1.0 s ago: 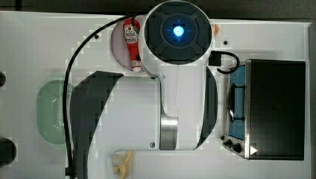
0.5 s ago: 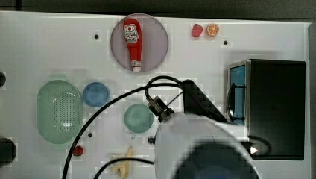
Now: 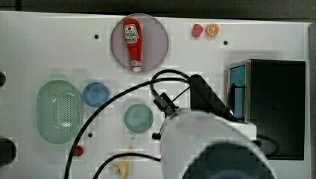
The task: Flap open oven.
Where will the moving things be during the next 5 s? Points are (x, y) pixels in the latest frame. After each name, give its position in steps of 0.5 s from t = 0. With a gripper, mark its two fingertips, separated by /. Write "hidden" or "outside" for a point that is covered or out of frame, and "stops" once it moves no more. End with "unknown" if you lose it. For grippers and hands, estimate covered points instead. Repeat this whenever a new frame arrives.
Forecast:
blue oven door with black handle: (237, 102) (237, 102) (237, 102) (237, 102) (237, 102) (237, 102) (235, 102) (230, 102) (225, 102) (217, 101) (210, 101)
gripper: (185, 128)/(170, 108) (185, 123)/(177, 115) (217, 114)/(207, 110) (244, 109)/(234, 106) (252, 106)/(243, 105) (245, 106)/(237, 105) (244, 105)/(236, 104) (245, 105)/(237, 105) (230, 100)/(222, 100) (204, 100)/(197, 101) (194, 104)/(188, 104)

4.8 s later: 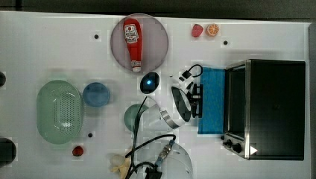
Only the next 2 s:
gripper: (196, 102)/(190, 103) (194, 105)/(187, 105) (189, 100)/(183, 99) (176, 88)/(170, 85) (169, 75)/(161, 67)

